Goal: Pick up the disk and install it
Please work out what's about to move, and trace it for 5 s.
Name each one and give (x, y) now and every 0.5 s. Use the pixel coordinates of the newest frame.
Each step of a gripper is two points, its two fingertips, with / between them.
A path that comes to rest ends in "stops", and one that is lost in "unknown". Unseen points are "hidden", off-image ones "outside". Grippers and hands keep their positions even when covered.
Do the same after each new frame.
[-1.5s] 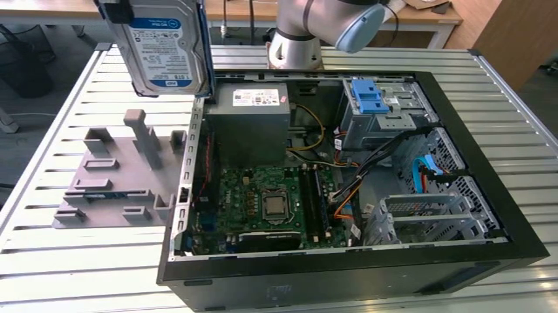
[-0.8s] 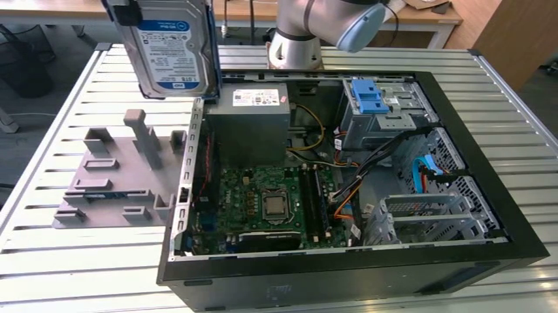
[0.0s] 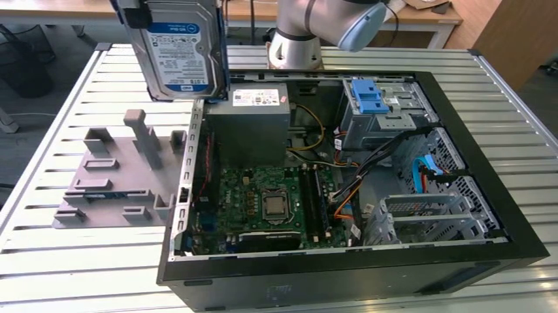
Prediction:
hard drive in blue caddy: (176, 46) (181, 48) (186, 49) (192, 50) (198, 52) (205, 53) (212, 55) (218, 57) (225, 58) (231, 60) (238, 62)
gripper: (149, 14)/(144, 26) (154, 15)/(150, 28) (160, 17)/(155, 29) (166, 18)/(161, 31) (171, 20)/(167, 32) (178, 21)/(174, 34) (184, 23)/(181, 36) (191, 25)/(187, 38) (197, 26)/(194, 40) (203, 28)/(201, 42) (210, 30)/(208, 44)

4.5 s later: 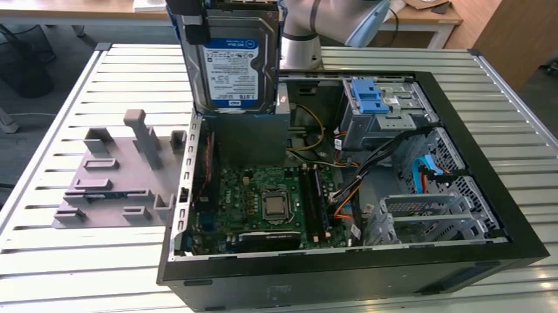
hard drive in blue caddy: (231, 60) (238, 62) (244, 63) (251, 65) (257, 66) (265, 68) (272, 70) (280, 69) (287, 69) (295, 69) (303, 69)
gripper: (203, 28)/(201, 42) (210, 30)/(208, 44) (216, 32)/(215, 46) (223, 34)/(222, 48) (230, 35)/(229, 50) (237, 37)/(236, 52) (244, 39)/(243, 54) (251, 40)/(251, 55) (263, 41)/(264, 56) (268, 40)/(269, 54) (274, 39)/(275, 53)

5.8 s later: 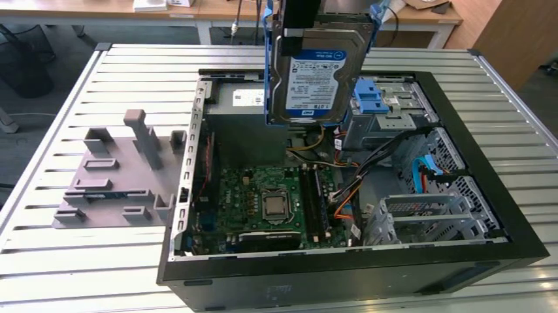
hard drive in blue caddy: (316, 68) (319, 68) (320, 69) (321, 71) (322, 74) (324, 80) (327, 85) (330, 88) (334, 91) (337, 95) (341, 98)
gripper: (288, 39)/(290, 53) (292, 39)/(294, 53) (292, 39)/(294, 53) (292, 39)/(294, 54) (293, 44)/(295, 59) (294, 49)/(296, 65) (295, 55)/(297, 71) (296, 58)/(298, 74) (304, 59)/(307, 75) (308, 61)/(311, 77) (310, 67)/(313, 84)

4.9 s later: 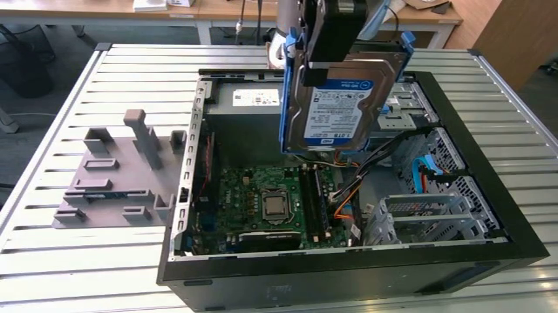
hard drive in blue caddy: (340, 97) (345, 101) (350, 105) (355, 109) (359, 113) (363, 118) (369, 124) (375, 128) (381, 132) (387, 136) (389, 138)
gripper: (310, 66)/(313, 83) (311, 72)/(315, 89) (313, 77)/(317, 96) (324, 79)/(329, 97) (329, 82)/(333, 101) (331, 89)/(336, 108) (335, 95)/(341, 115) (348, 98)/(354, 118) (355, 101)/(361, 122) (358, 107)/(365, 127) (358, 107)/(365, 128)

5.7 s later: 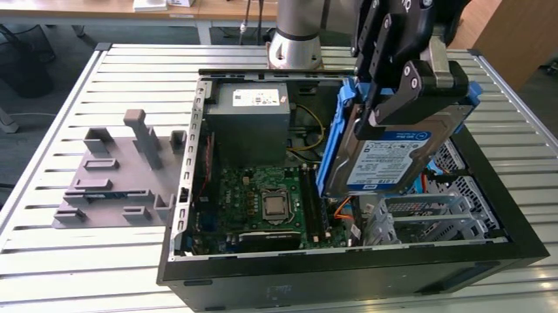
hard drive in blue caddy: (391, 142) (395, 143) (398, 143) (402, 144) (406, 145) (413, 147) (420, 148) (428, 150) (434, 151) (439, 152) (445, 152)
gripper: (359, 112)/(366, 134) (365, 115)/(372, 136) (373, 117)/(381, 138) (378, 118)/(386, 139) (378, 118)/(386, 139) (383, 119)/(391, 140) (390, 123)/(398, 144) (399, 125)/(408, 146) (412, 125)/(422, 146) (424, 126)/(434, 147) (426, 126)/(437, 147)

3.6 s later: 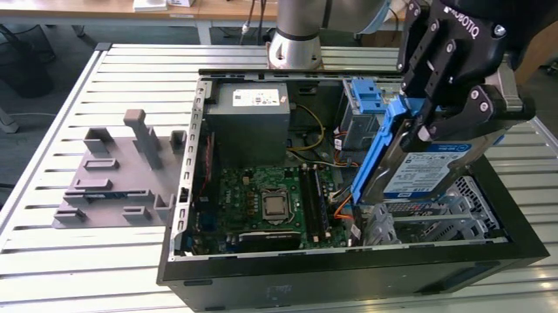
hard drive in blue caddy: (429, 150) (435, 151) (441, 152) (446, 152) (452, 153) (455, 154) (458, 157) (462, 159) (465, 161) stops
gripper: (402, 125)/(411, 146) (415, 125)/(425, 146) (425, 126)/(435, 147) (427, 127)/(437, 148) (429, 128)/(440, 149) (432, 130)/(443, 151) (434, 133)/(445, 154) (438, 135)/(449, 156) (442, 137)/(454, 157) stops

